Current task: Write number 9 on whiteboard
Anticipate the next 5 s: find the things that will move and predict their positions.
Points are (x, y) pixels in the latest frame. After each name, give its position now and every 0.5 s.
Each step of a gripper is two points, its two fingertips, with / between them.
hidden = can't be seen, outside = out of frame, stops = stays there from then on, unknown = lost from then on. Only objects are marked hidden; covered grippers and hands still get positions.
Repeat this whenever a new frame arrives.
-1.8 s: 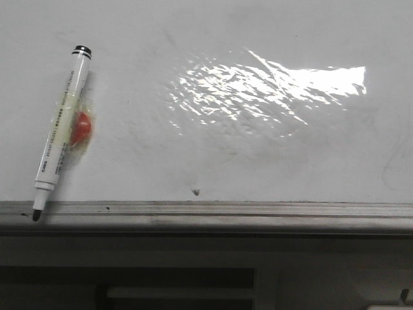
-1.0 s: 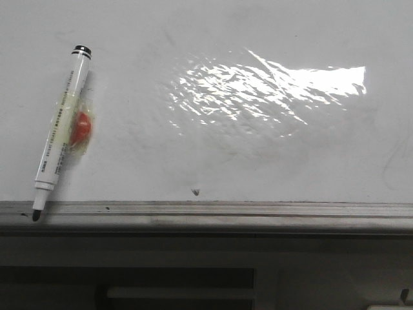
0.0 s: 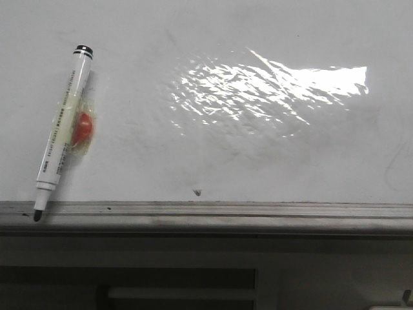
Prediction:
white marker with taped red magnet: (62, 130) (62, 130) (62, 130) (62, 130) (62, 130) (62, 130) (65, 130) (76, 124) (116, 93) (142, 81) (145, 96)
left gripper: outside outside outside outside outside (72, 160)/(63, 164) (73, 167)/(65, 166) (81, 170)/(73, 163) (112, 155)/(101, 136) (132, 151)/(119, 124) (133, 164)/(121, 133)
right gripper: outside outside outside outside outside outside outside outside outside (196, 68)/(224, 60) (129, 74)/(186, 66)

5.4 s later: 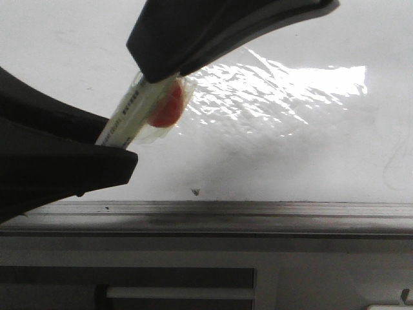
white marker with taped red magnet: (144, 98) (148, 85) (152, 71) (160, 61) (171, 54) (183, 46) (216, 84) (213, 70) (178, 60) (139, 59) (99, 58)
left gripper: (133, 168)/(120, 136) outside outside outside outside outside outside (51, 67)/(34, 43) (69, 76)/(51, 57) (90, 86)/(74, 76) (112, 97)/(96, 94)
right gripper: (139, 63)/(176, 61) (146, 48)/(180, 47) (153, 32)/(184, 34) (164, 22)/(192, 25) (176, 16)/(202, 18) (189, 9)/(212, 12) (220, 45)/(244, 49) (226, 22)/(253, 27) (199, 14)/(245, 27) (166, 19)/(234, 41) (134, 25)/(224, 55)

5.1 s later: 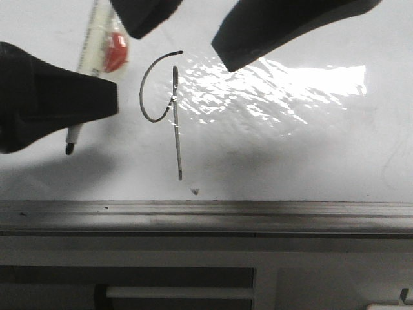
white marker with taped red magnet: (92, 58) (73, 92) (83, 96) stops
left gripper: (117, 99)/(101, 98) (97, 127)/(84, 123) (108, 121)/(92, 118) (101, 135)/(69, 142) (88, 149)/(44, 164) outside outside outside outside outside outside
right gripper: (128, 26)/(222, 57) (132, 39)/(230, 71) (139, 49)/(235, 77) (150, 54)/(232, 78) (160, 60)/(231, 81) (249, 101)/(283, 108) outside outside outside outside outside

